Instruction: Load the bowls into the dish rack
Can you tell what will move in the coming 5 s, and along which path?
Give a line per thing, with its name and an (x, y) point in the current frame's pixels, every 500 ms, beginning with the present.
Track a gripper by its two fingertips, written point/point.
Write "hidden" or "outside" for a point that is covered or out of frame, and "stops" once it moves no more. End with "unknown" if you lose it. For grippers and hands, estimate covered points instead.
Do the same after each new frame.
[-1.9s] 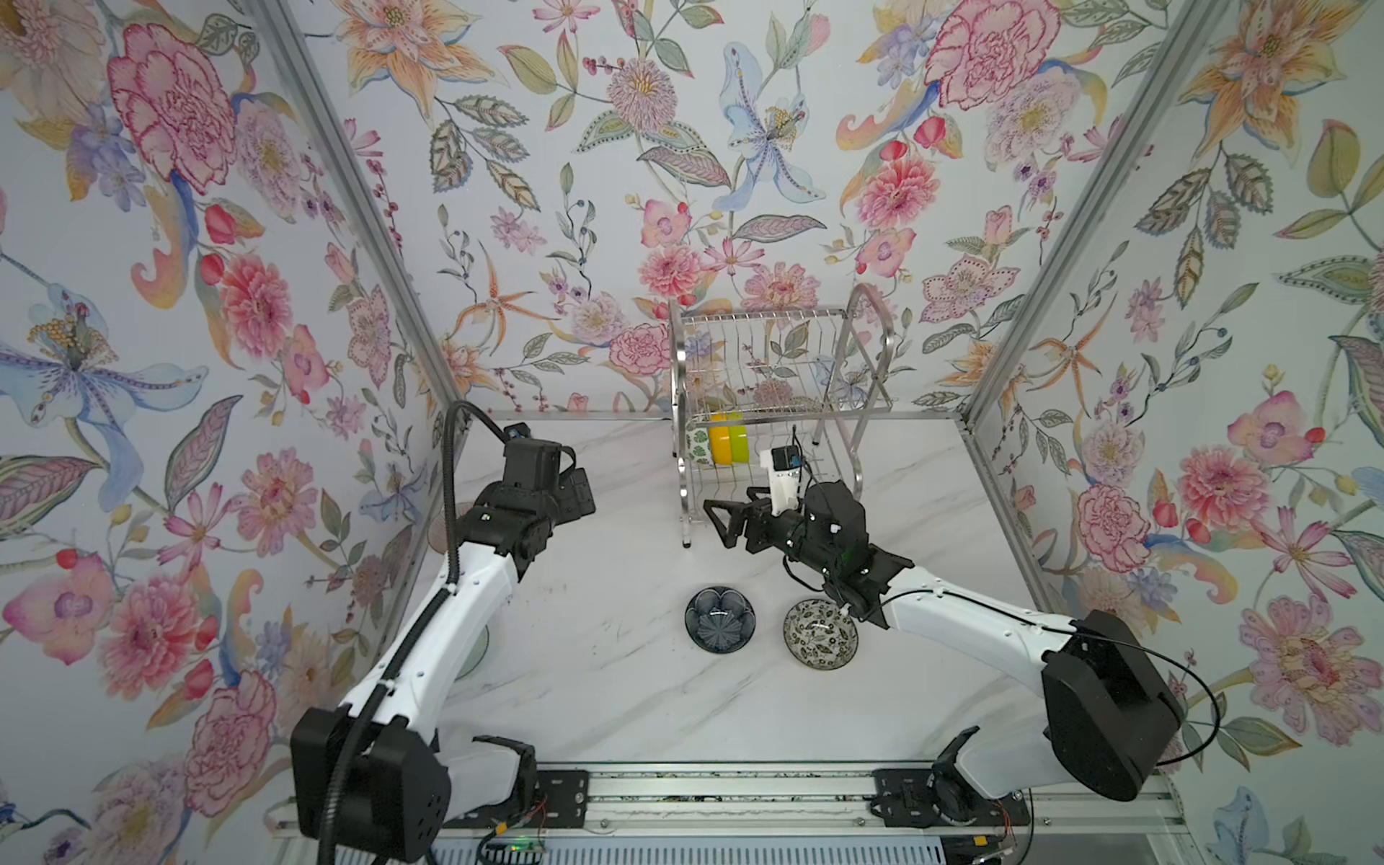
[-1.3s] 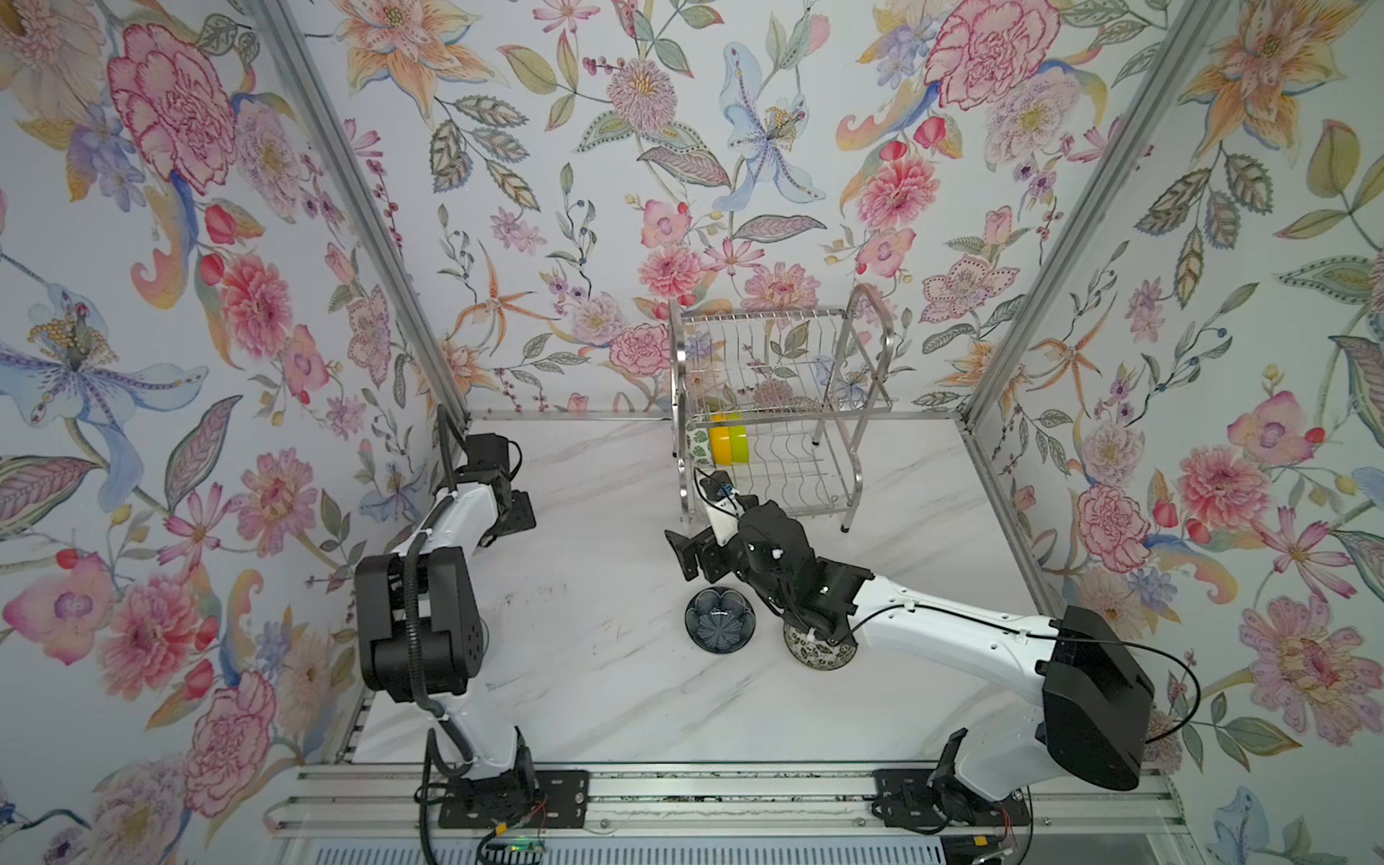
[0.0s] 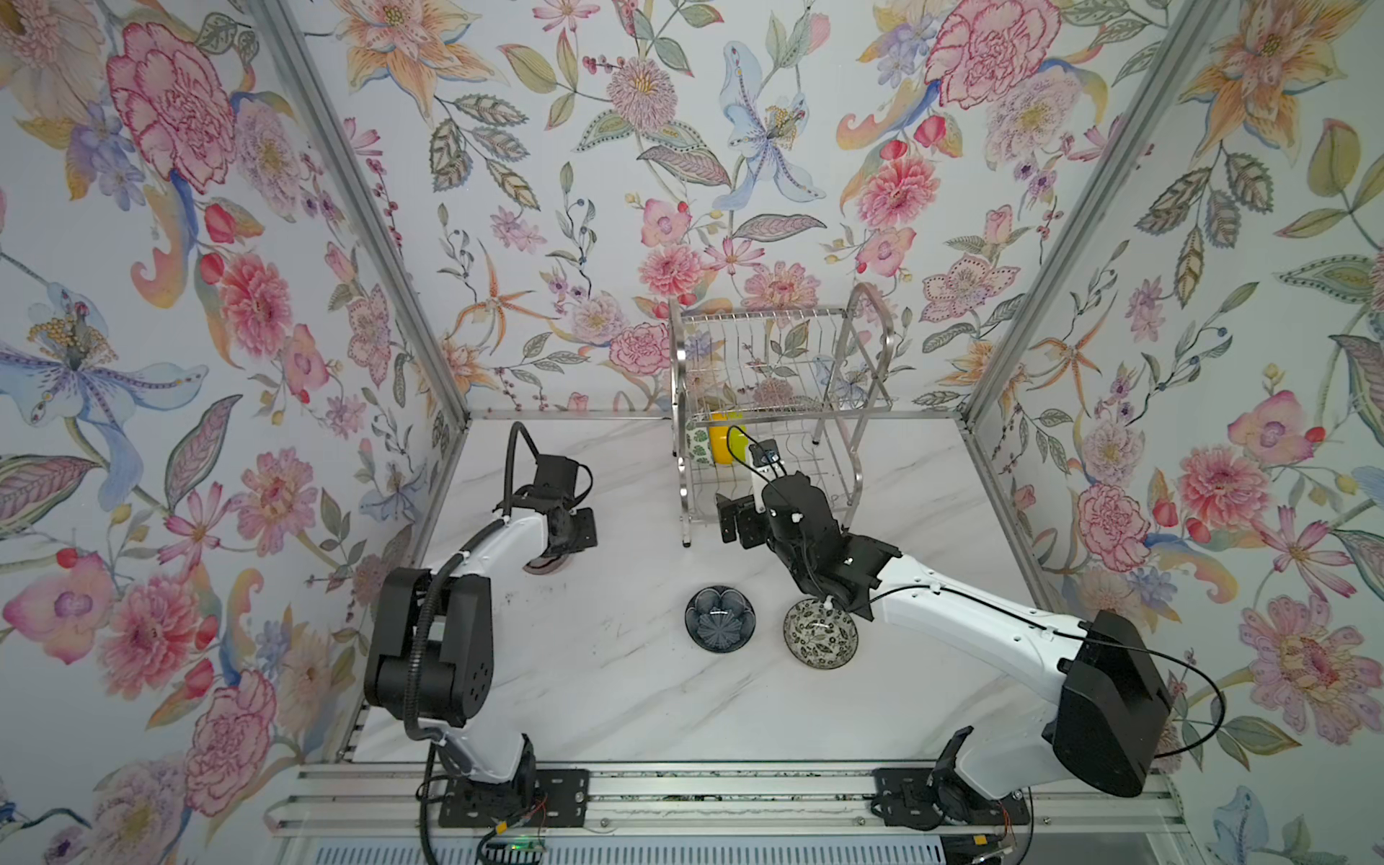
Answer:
pink striped bowl: (543, 549) (597, 584) hidden hidden hidden (636, 573) (636, 573) (636, 573) (638, 576) (648, 578) (663, 553)
robot's left gripper: (575, 539)/(580, 538) (634, 577)/(639, 577) (659, 579)/(663, 579) (655, 582)/(678, 586) (634, 546)/(681, 548) (571, 573)/(617, 551) (578, 594)/(617, 568) (579, 602)/(617, 576) (579, 602)/(617, 576) (572, 603)/(612, 575) (601, 583)/(646, 567)
robot's right gripper: (719, 497)/(775, 479) (729, 495)/(785, 482) (736, 492)/(791, 482) (741, 495)/(795, 487) (745, 481)/(795, 481) (690, 518)/(729, 517) (661, 556)/(694, 553) (652, 575)/(679, 570) (655, 576)/(668, 573) (669, 571)/(673, 570) (686, 542)/(691, 541)

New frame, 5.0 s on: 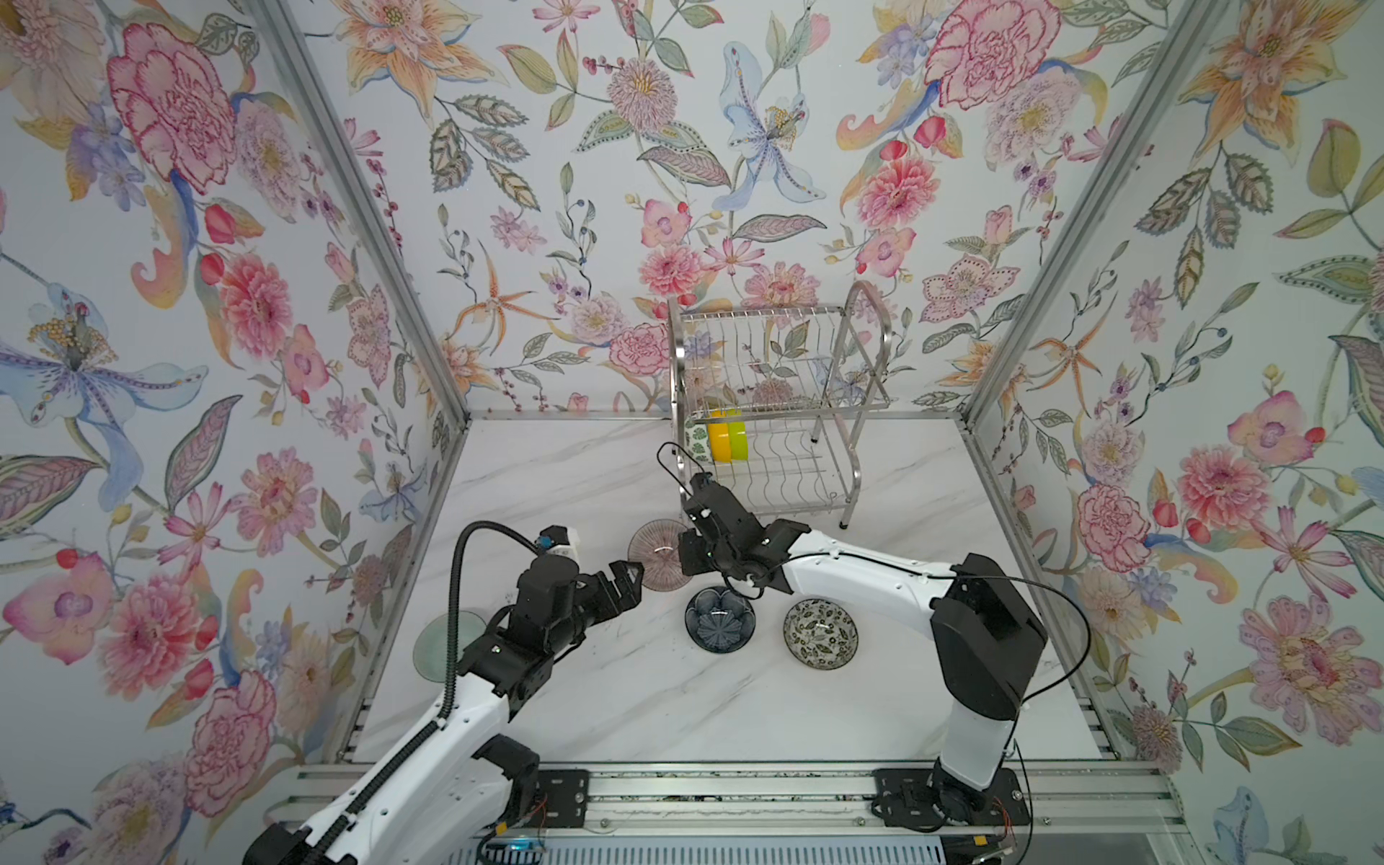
pink striped bowl: (662, 554) (687, 541) (698, 534) (696, 534) (690, 526) (672, 517) (640, 508) (660, 504) (696, 507) (726, 510) (732, 510)
robot's left gripper: (598, 585)/(643, 568) (645, 565)/(674, 555) (675, 545)/(687, 541) (672, 540)/(678, 537) (667, 531)/(672, 529) (643, 528)/(648, 525) (602, 518)/(609, 515) (621, 508)/(627, 507) (674, 509)/(680, 509) (687, 508)/(693, 507) (692, 507)/(699, 507)
robot's right gripper: (684, 544)/(689, 544) (709, 527)/(713, 527) (718, 525)/(722, 524) (718, 524)/(722, 524) (708, 510)/(725, 511) (698, 506)/(734, 509) (733, 481)/(767, 495) (773, 467)/(792, 507) (788, 459)/(783, 509) (757, 471)/(746, 514) (735, 477)/(727, 500)

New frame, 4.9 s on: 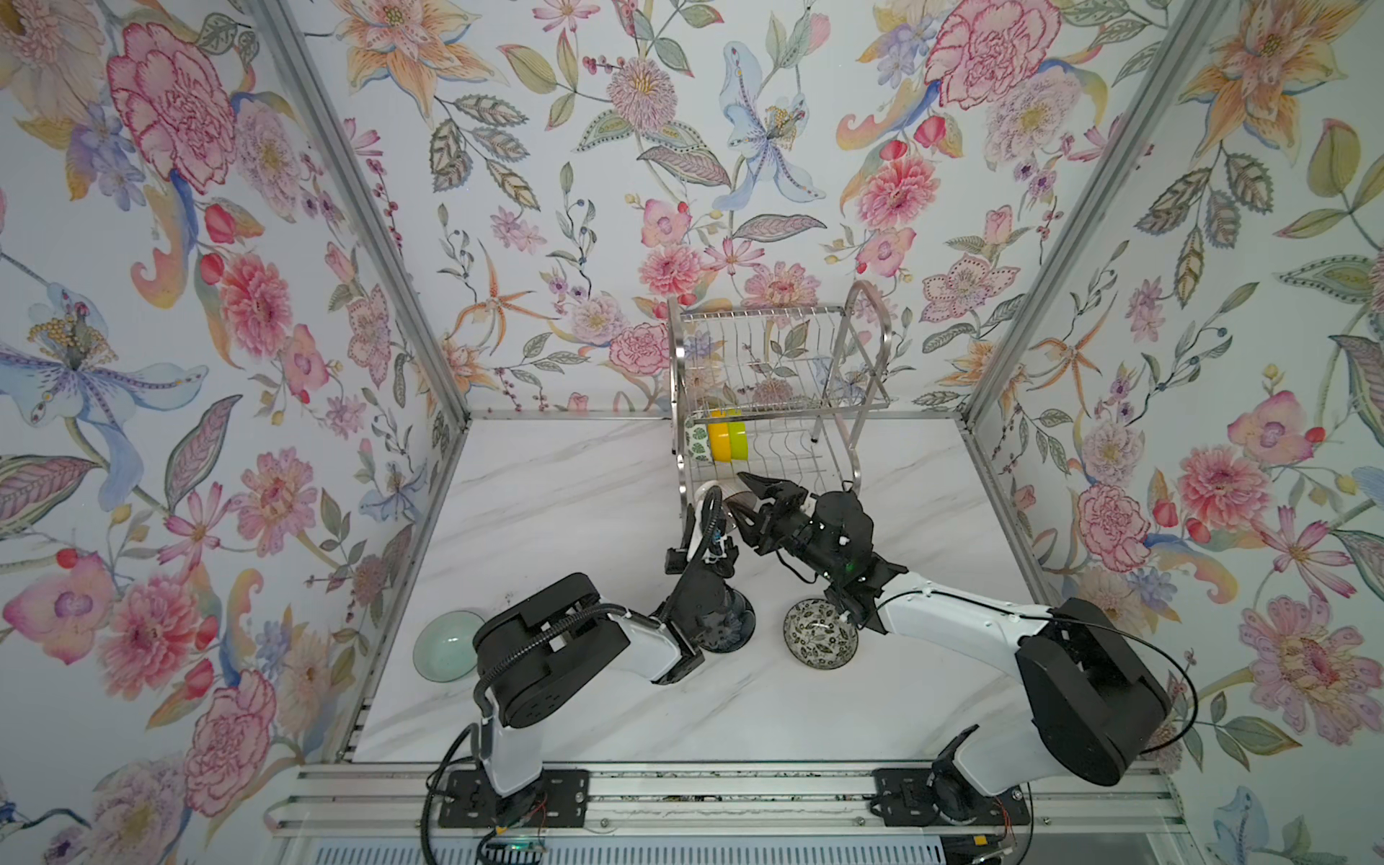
pink striped bowl: (733, 510) (729, 510) (726, 501) (727, 489) (742, 480) (768, 469) (746, 465) (723, 481) (708, 483) stops
robot's left gripper: (692, 507)/(698, 507) (691, 509)/(698, 509) (694, 510)/(701, 511) (687, 508)/(714, 508) (661, 501)/(719, 500) (640, 501)/(698, 496) (639, 525)/(689, 515) (637, 538)/(682, 524) (642, 538)/(683, 523) (658, 541)/(696, 526) (672, 547)/(716, 537)
robot's right gripper: (739, 474)/(729, 502) (730, 484)/(728, 487) (733, 487)/(732, 488) (748, 470)/(747, 471) (770, 459)/(769, 460) (782, 458)/(782, 459) (758, 459)/(758, 459) (733, 473)/(733, 474) (717, 478)/(717, 478) stops

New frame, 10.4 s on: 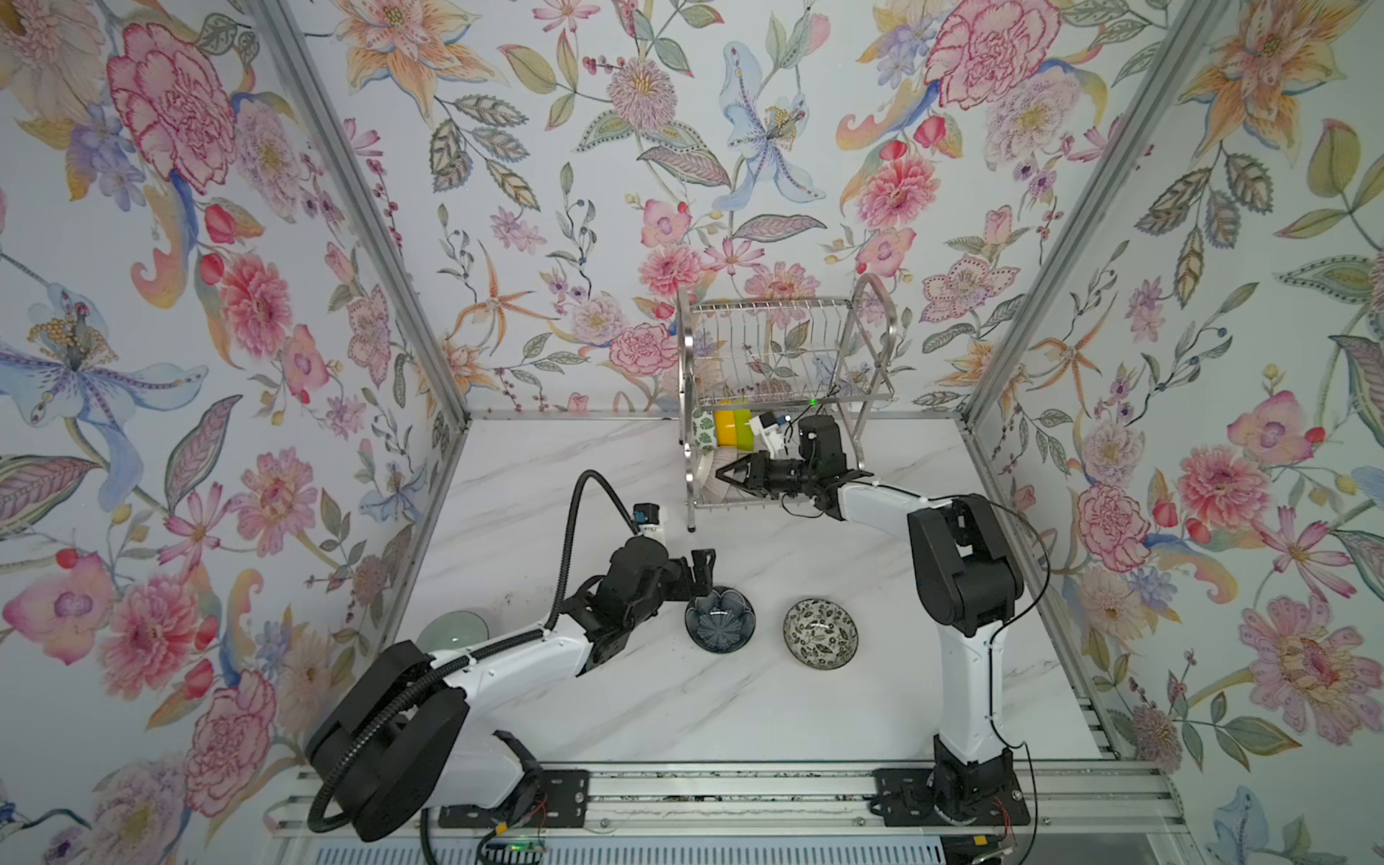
robot's left gripper: (665, 555)/(714, 554) (665, 555)/(714, 554) (665, 555)/(714, 554) (665, 554)/(715, 553) (664, 553)/(714, 552) (658, 555)/(709, 555) (611, 564)/(669, 558) (480, 596)/(542, 569) (454, 638)/(500, 600) (483, 635)/(499, 620) (504, 604)/(508, 601)
robot's right gripper: (717, 474)/(721, 476) (717, 472)/(722, 476) (716, 471)/(722, 475) (712, 467)/(717, 472) (707, 469)/(713, 475) (718, 470)/(729, 478) (737, 475)/(761, 486) (708, 511)/(741, 500) (691, 534)/(725, 517) (707, 535)/(743, 517) (733, 504)/(776, 501)

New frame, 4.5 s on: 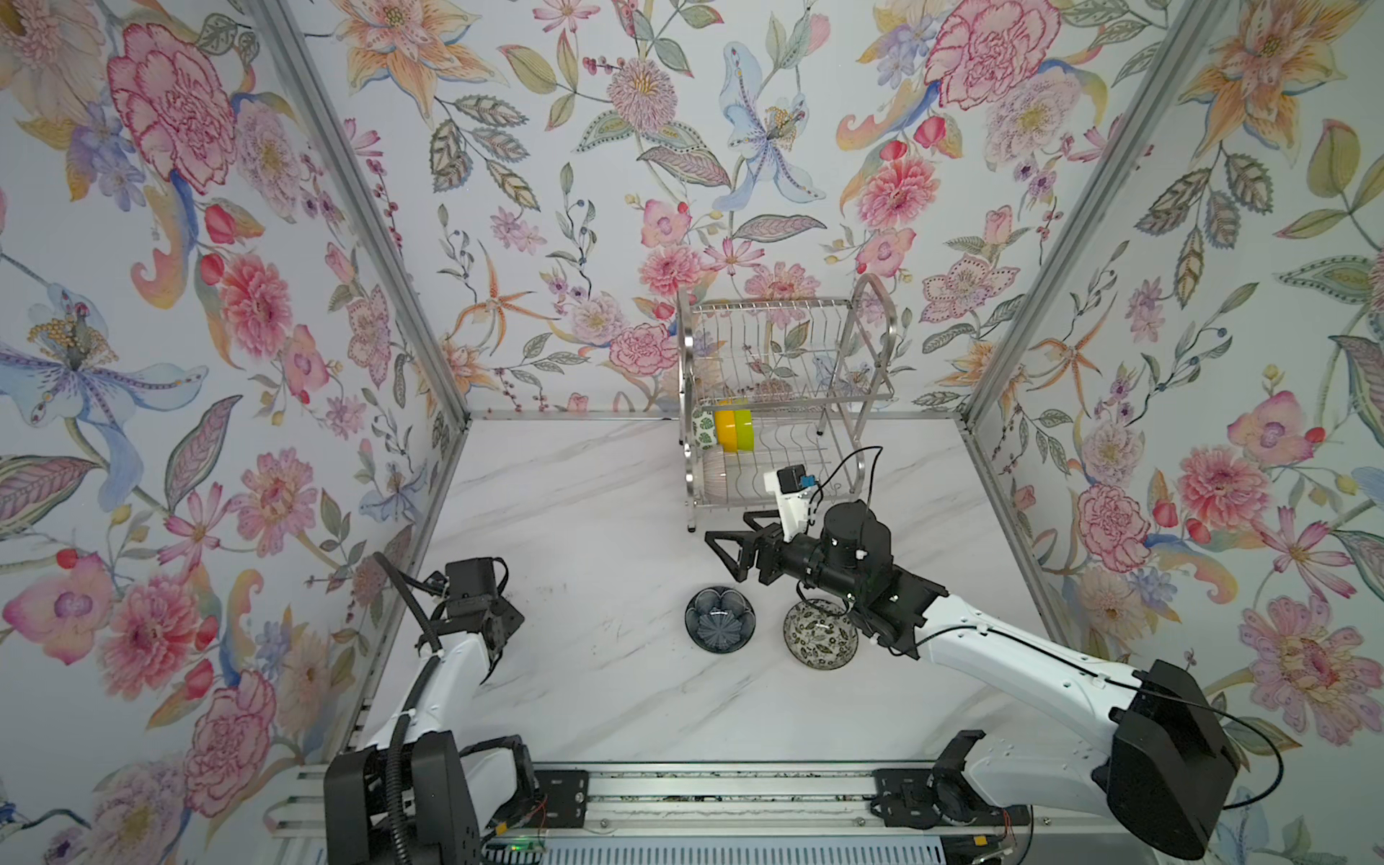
pale green bowl: hidden hidden hidden hidden hidden hidden (662, 562) (662, 562) (662, 562) (675, 567) (714, 534)
robot's left gripper: (483, 635)/(499, 620) (504, 604)/(508, 601) (621, 570)/(625, 569) (671, 577)/(676, 577) (681, 568)/(686, 569) (667, 559)/(695, 560) (591, 557)/(637, 540) (607, 590)/(639, 566) (608, 602)/(638, 577) (614, 596)/(642, 573) (665, 558)/(701, 553)
robot's right gripper: (707, 535)/(743, 517) (733, 504)/(776, 501) (773, 519)/(823, 522) (780, 525)/(831, 527) (785, 522)/(837, 527) (776, 518)/(825, 523) (728, 523)/(766, 525) (691, 542)/(714, 541) (675, 567)/(687, 565) (692, 557)/(697, 557) (733, 520)/(737, 520)

